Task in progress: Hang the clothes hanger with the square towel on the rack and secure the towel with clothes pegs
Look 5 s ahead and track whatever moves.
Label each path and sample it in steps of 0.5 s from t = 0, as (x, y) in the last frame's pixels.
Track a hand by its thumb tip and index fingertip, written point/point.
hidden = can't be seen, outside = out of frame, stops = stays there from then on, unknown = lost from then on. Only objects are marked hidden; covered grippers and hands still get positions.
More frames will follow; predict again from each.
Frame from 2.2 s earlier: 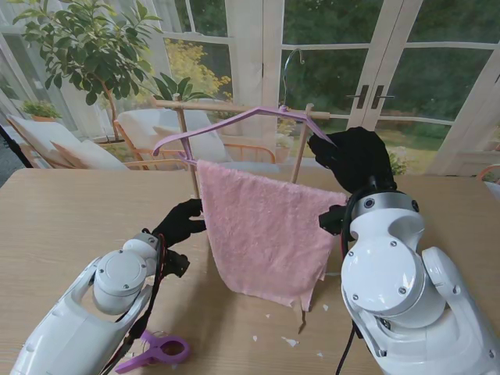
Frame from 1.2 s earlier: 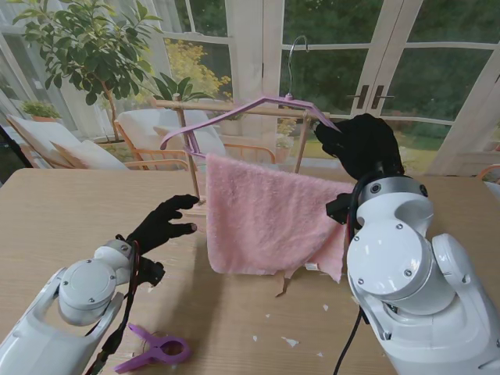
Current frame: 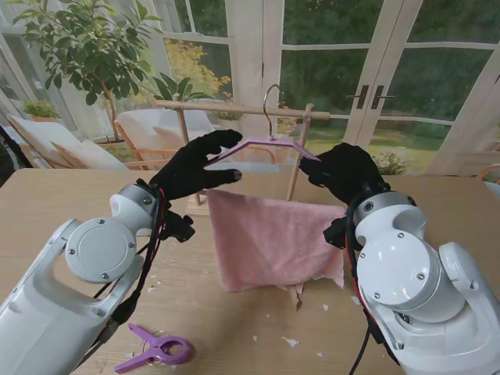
purple clothes hanger: (272, 170) (266, 174) (261, 176) (252, 169) (244, 154) (242, 139) (238, 135) (234, 132) (230, 129) (228, 130) (228, 140)
pink square towel: (276, 241) (276, 242) (271, 244) (261, 241) (253, 233) (252, 226) (247, 223) (244, 220) (241, 217) (238, 217) (232, 221)
left robot hand: (241, 175)/(241, 137) (249, 167)/(239, 150) (249, 160)/(235, 149) (240, 154)/(226, 145) (229, 141)/(214, 132) (219, 124)/(204, 116) (213, 122)/(197, 113) (207, 119)/(190, 110) (201, 116)/(184, 107) (199, 117)/(181, 108) (202, 125)/(185, 115)
right robot hand: (301, 162)/(315, 157) (294, 166)/(309, 160) (287, 167)/(304, 159) (297, 164)/(312, 141) (337, 180)/(345, 144) (365, 232)/(366, 193) (318, 272)/(332, 225) (313, 269)/(324, 231) (309, 266)/(317, 237) (330, 275)/(336, 248) (391, 305)/(399, 271)

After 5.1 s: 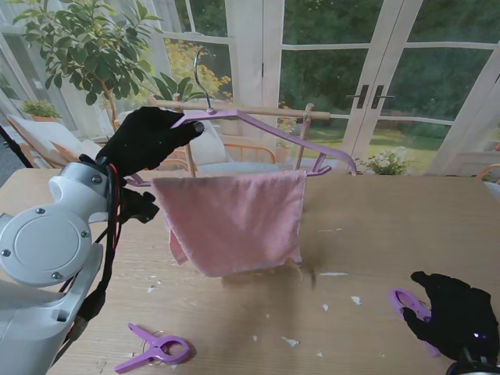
purple clothes hanger: (228, 141) (233, 150) (234, 154) (234, 155) (230, 154) (228, 152) (237, 155) (242, 158) (243, 159) (246, 160) (250, 161)
pink square towel: (230, 222) (236, 238) (235, 234) (235, 238) (232, 235) (228, 232) (231, 232) (234, 233) stops
purple clothes peg: (421, 317) (421, 317) (421, 317) (420, 316) (417, 313) (395, 303) (345, 272) (312, 243) (299, 223) (297, 206) (304, 201)
left robot hand: (203, 127)/(186, 116) (206, 133)/(190, 122) (209, 140)/(194, 129) (209, 140)/(194, 129) (207, 139)/(191, 129) (208, 138)/(192, 128) (221, 141)/(205, 132) (230, 143)/(213, 134) (232, 143)/(216, 135) (236, 145)/(220, 137) (239, 146)/(224, 137)
right robot hand: (403, 311)/(412, 276) (432, 338)/(457, 301) (422, 342)/(454, 304) (417, 347)/(448, 314) (420, 345)/(447, 310) (404, 336)/(425, 293) (362, 303)/(374, 254) (332, 273)/(339, 223) (320, 253)/(325, 204) (317, 236)/(318, 188) (324, 230)/(319, 183)

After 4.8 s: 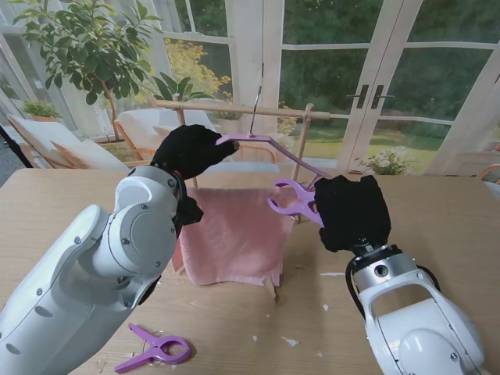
purple clothes hanger: (248, 161) (250, 162) (248, 162) (247, 160) (254, 163) (264, 172) (268, 175) (285, 167) (298, 166) (294, 167) (294, 168)
pink square towel: (233, 236) (234, 237) (230, 237) (227, 232) (234, 236) (246, 241) (262, 249) (280, 229) (295, 234) stops
purple clothes peg: (302, 202) (304, 202) (298, 204) (296, 207) (309, 213) (321, 224) (330, 236) (354, 218) (366, 216) stops
left robot hand: (237, 145)/(222, 137) (241, 146)/(226, 138) (243, 147)/(227, 138) (237, 145)/(221, 136) (244, 147)/(229, 138) (255, 154)/(240, 144) (259, 155)/(244, 144) (264, 154)/(253, 119) (190, 182)/(188, 138) (159, 284)/(162, 248) (148, 334)/(157, 291)
right robot hand: (321, 231)/(318, 184) (319, 232)/(317, 183) (303, 241)/(308, 184) (310, 238)/(329, 178) (306, 208)/(327, 160) (281, 179)/(298, 150) (277, 160)/(295, 147) (296, 152)/(310, 143) (312, 152)/(327, 144) (309, 155)/(323, 147) (309, 155)/(323, 147)

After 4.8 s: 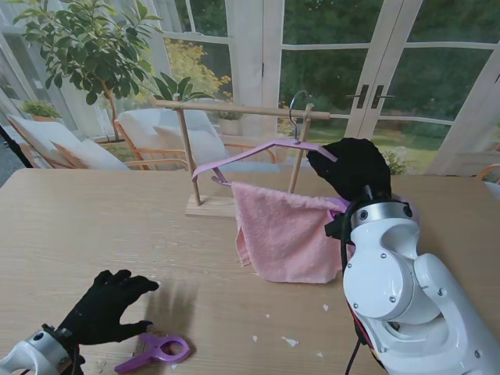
purple clothes peg: (154, 349) (154, 349) (154, 349) (152, 346) (149, 342) (146, 335) (146, 334) (146, 334) (142, 336) (152, 313) (163, 290)
left robot hand: (152, 325)/(159, 285) (140, 351)/(155, 300) (130, 369)/(148, 314) (130, 367)/(145, 318) (130, 364)/(141, 318) (129, 359)/(134, 316) (134, 361)/(143, 311) (120, 362)/(128, 307) (122, 363)/(129, 313) (133, 342)/(136, 294) (144, 321)/(143, 275)

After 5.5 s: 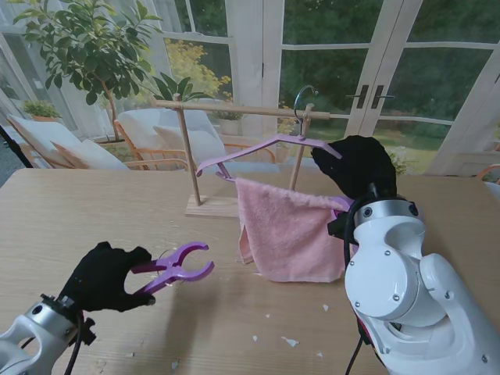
purple clothes hanger: (298, 163) (298, 164) (298, 163) (289, 163) (286, 165) (284, 167) (292, 165) (297, 162) (285, 163) (275, 160) (260, 162)
pink square towel: (295, 231) (295, 232) (294, 230) (287, 234) (285, 234) (284, 235) (290, 232) (296, 229) (290, 229) (280, 223) (269, 222)
purple clothes peg: (366, 216) (366, 216) (366, 216) (359, 218) (355, 218) (353, 219) (360, 217) (362, 217) (344, 224) (320, 228) (297, 228)
purple clothes peg: (173, 268) (207, 218) (219, 195) (225, 195) (223, 195) (223, 195) (229, 189) (234, 183) (228, 182) (221, 169) (207, 172)
left robot hand: (154, 300)/(150, 256) (185, 250)/(180, 201) (194, 224)/(196, 175) (200, 222)/(211, 176) (201, 220)/(213, 174) (205, 224)/(213, 166) (203, 227)/(204, 156) (185, 234)/(177, 166) (170, 239)/(155, 186) (179, 259)/(162, 211) (184, 268)/(168, 223)
right robot hand: (312, 152)/(327, 144) (312, 152)/(327, 144) (311, 151)/(327, 143) (303, 152)/(318, 144) (298, 155)/(313, 147) (295, 156)/(310, 149) (304, 153)/(320, 146) (312, 150)/(327, 144) (301, 153)/(315, 148) (288, 150)/(301, 149) (270, 151)/(283, 149)

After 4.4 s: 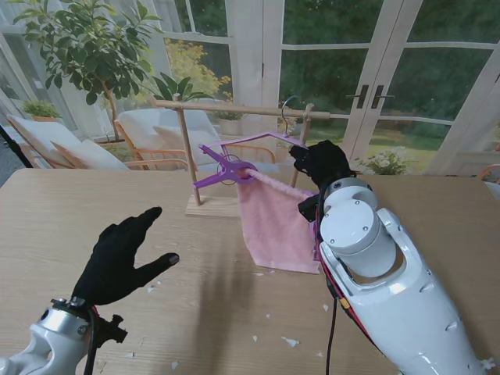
purple clothes hanger: (277, 159) (261, 162) (253, 161) (251, 161) (255, 167) (257, 163) (258, 161) (267, 161) (273, 162) stops
pink square towel: (281, 223) (270, 223) (263, 221) (259, 220) (262, 223) (262, 221) (263, 220) (267, 219) stops
purple clothes peg: (324, 228) (298, 229) (290, 225) (287, 223) (292, 225) (291, 224) (292, 222) (298, 222) (305, 222) (308, 219) (311, 216)
purple clothes peg: (223, 169) (208, 172) (200, 171) (197, 171) (203, 178) (208, 172) (210, 169) (225, 166) (236, 166) (233, 170) (231, 172)
left robot hand: (178, 258)/(161, 209) (184, 268)/(168, 223) (183, 269)/(167, 224) (182, 270)/(167, 225) (183, 271)/(168, 227) (183, 271)/(169, 227) (184, 271)/(170, 228) (185, 272)/(171, 229) (184, 272)/(170, 229) stops
right robot hand: (291, 150)/(305, 148) (271, 152)/(284, 149) (263, 148)/(276, 146) (262, 147)/(274, 145) (266, 152)/(279, 149) (268, 150)/(280, 147) (268, 148)/(280, 145) (275, 150)/(286, 148) (280, 150)/(287, 149) (278, 149)/(287, 147) (284, 151)/(297, 144)

